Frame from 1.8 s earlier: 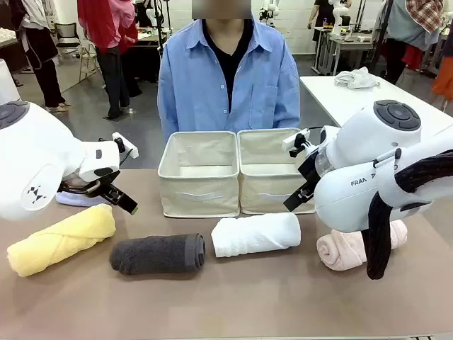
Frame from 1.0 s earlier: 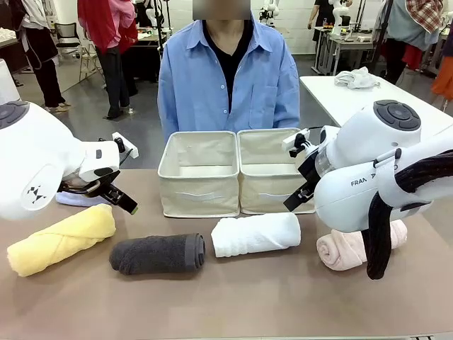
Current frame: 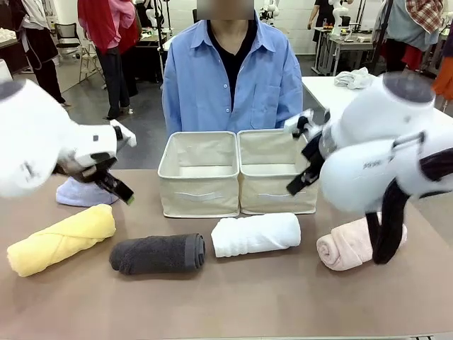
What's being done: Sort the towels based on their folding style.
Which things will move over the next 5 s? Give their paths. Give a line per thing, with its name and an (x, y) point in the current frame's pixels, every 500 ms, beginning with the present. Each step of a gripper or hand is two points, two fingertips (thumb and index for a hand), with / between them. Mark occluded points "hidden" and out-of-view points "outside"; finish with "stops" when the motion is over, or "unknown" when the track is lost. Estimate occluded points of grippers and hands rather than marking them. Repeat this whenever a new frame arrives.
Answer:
white rolled towel: (256, 234) (256, 234) (256, 234) (256, 234) (256, 234) (256, 234) (256, 234) (256, 234) (256, 234) (256, 234) (259, 211)
hand on the right: outside outside outside outside outside outside outside outside (271, 108)/(269, 115) (253, 197)/(252, 218) (258, 199)/(251, 222)
robot's left gripper: (133, 204)/(109, 189) (89, 124)/(66, 108) (83, 109)/(59, 93) (79, 104)/(61, 94) (6, 85)/(17, 91) outside outside outside outside stops
robot's right gripper: (315, 180)/(290, 196) (354, 85)/(320, 107) (361, 71)/(325, 95) (363, 74)/(334, 89) (400, 81)/(399, 72) (431, 102)/(438, 94) (442, 90)/(449, 85) stops

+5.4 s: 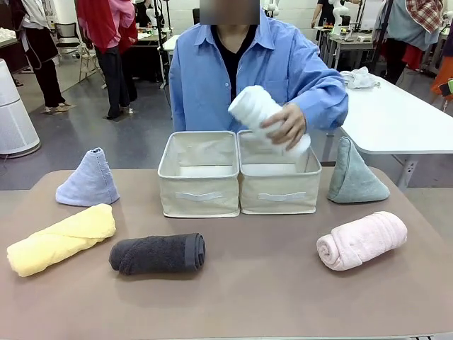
white rolled towel: (269, 122) (270, 138) (270, 151) (270, 159) stops
blue triangle-folded towel: (88, 181) (88, 181) (88, 181) (88, 181) (88, 181) (88, 181) (88, 180) (79, 169) (45, 126) hidden hidden
hand on the left: outside (233, 118)/(236, 123) (236, 124)/(240, 127) (238, 126)/(242, 129) (228, 111)/(231, 114) (217, 102)/(219, 105) (218, 103)/(220, 107) (225, 101)/(227, 106) (236, 95)/(239, 100) (224, 91)/(226, 96) (211, 87)/(213, 92)
hand on the right: (273, 112)/(261, 126) (270, 130)/(263, 144) (262, 141)/(256, 159) (253, 135)/(247, 155) (244, 92)/(241, 99) outside outside outside outside outside (226, 106)/(222, 112)
robot's left gripper: outside (17, 117)/(33, 104) (57, 135)/(77, 119) (75, 150)/(94, 134) (85, 168)/(103, 151) (99, 171)/(105, 165) (100, 170)/(101, 169) (92, 160)/(95, 157) (58, 113)/(61, 109) (50, 101)/(53, 98) outside

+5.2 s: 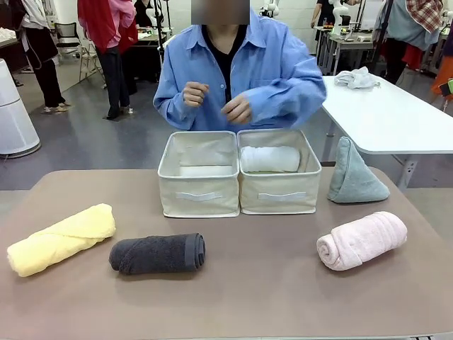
yellow rolled towel: (62, 239) (62, 239) (62, 238) (105, 193) (194, 158) (282, 123) (277, 147) (274, 169) stops
blue triangle-folded towel: hidden hidden (1, 149) (12, 141) (12, 142) (13, 142) (53, 133) (84, 126) (96, 119) (166, 101) (191, 118)
hand on the left: (206, 86)/(208, 91) (194, 88)/(197, 93) (182, 90)/(185, 95) (200, 93)/(202, 99) (220, 110)/(223, 115) (240, 127)/(244, 131) (240, 128)/(244, 132) (240, 129)/(244, 132) (240, 130)/(244, 133) (240, 130)/(244, 134) (229, 112)/(232, 116)
hand on the right: (226, 106)/(222, 112) (120, 185)/(129, 193) (86, 212)/(87, 235) (129, 160)/(130, 192) (211, 140)/(207, 160) (292, 120)/(283, 129) (277, 144)/(271, 155) (265, 164)/(262, 178) (243, 159)/(247, 173) (253, 158)/(261, 175) outside
robot's left gripper: outside outside outside (14, 119)/(17, 115) (14, 121)/(18, 117) (14, 121)/(18, 117) (75, 106)/(79, 102) (88, 103)/(92, 99) (104, 95)/(108, 91) (173, 77)/(175, 73) (204, 97)/(206, 94)

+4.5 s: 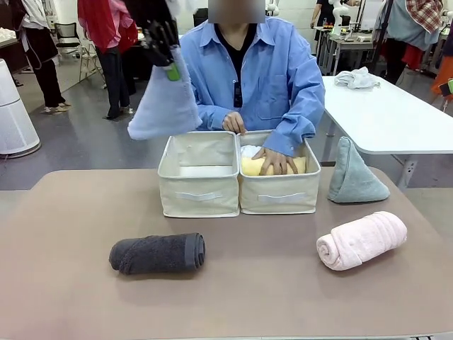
blue triangle-folded towel: (166, 101) (191, 118) (202, 138) (209, 150) (206, 156) (202, 159) (205, 175) (207, 178) (212, 177) stops
hand on the left: (240, 130)/(244, 134) (229, 112)/(232, 116) outside (212, 112)/(213, 117) (226, 110)/(229, 114) (242, 109)/(246, 113) (244, 112)/(246, 117) (243, 113)/(245, 118) (242, 113)/(244, 118) (229, 109)/(233, 114) (215, 104)/(221, 109)
robot's left gripper: (173, 77)/(175, 73) (204, 97)/(206, 94) (215, 115)/(216, 112) (223, 128)/(225, 125) (218, 135)/(220, 133) (213, 139)/(215, 137) (216, 162)/(218, 159) (211, 167)/(223, 153) (213, 167)/(223, 156) (210, 163)/(224, 148) (133, 106)/(153, 88)

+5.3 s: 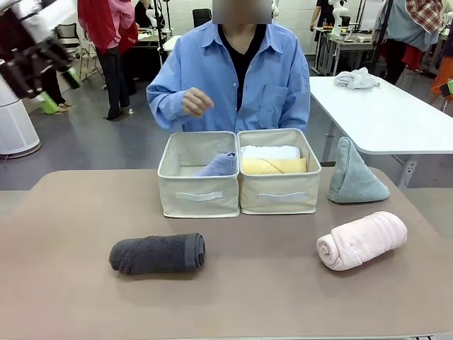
dark gray rolled towel: (157, 254) (157, 254) (157, 255) (157, 242) (175, 163) (216, 110) (271, 131) hidden hidden (275, 179) (275, 181)
hand on the left: (207, 101)/(214, 106) (182, 188)/(174, 202) (145, 249)/(153, 263) (134, 249)/(148, 259) (165, 159)/(171, 172) (221, 100)/(218, 115) (286, 127)/(282, 140) (288, 167)/(289, 180) (289, 174)/(288, 185) (292, 174)/(290, 184) (284, 174)/(280, 184)
robot's left gripper: (60, 110)/(82, 89) (38, 128)/(59, 105) (28, 119)/(47, 97) outside/(2, 91) outside outside outside outside outside stops
robot's right gripper: (442, 92)/(450, 87) (442, 92)/(449, 87) (442, 92)/(450, 87) (442, 92)/(450, 87) (442, 92)/(450, 87) (442, 92)/(450, 87) (442, 92)/(450, 87) (442, 92)/(450, 87) (442, 92)/(450, 87) (418, 96)/(419, 102) (366, 127)/(364, 143)

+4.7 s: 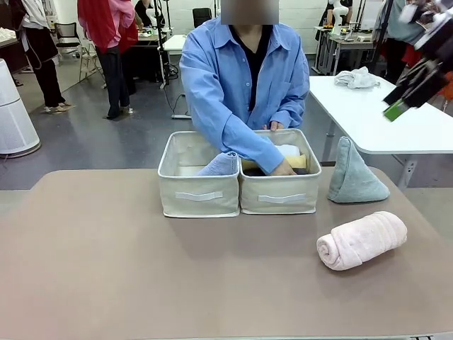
hand on the left: (294, 174)/(291, 183) (277, 174)/(273, 185) (277, 173)/(272, 182) (286, 172)/(279, 177) (252, 115)/(249, 119) (220, 82)/(222, 88) (219, 89)/(219, 95) (224, 94)/(222, 99) (233, 94)/(231, 98) (233, 92)/(231, 96) (245, 84)/(241, 89)
hand on the right: (265, 127)/(273, 130) (253, 125)/(260, 130) (252, 126)/(259, 130) (251, 126)/(257, 129) outside outside outside outside outside outside outside
robot's right gripper: (391, 103)/(391, 115) (360, 136)/(359, 153) (360, 136)/(359, 153) (358, 135)/(365, 160) (355, 135)/(364, 155) (346, 133)/(356, 149) (344, 135)/(354, 150) (337, 141)/(345, 157) (342, 158)/(345, 163) (343, 154)/(344, 154) (348, 145)/(350, 148)

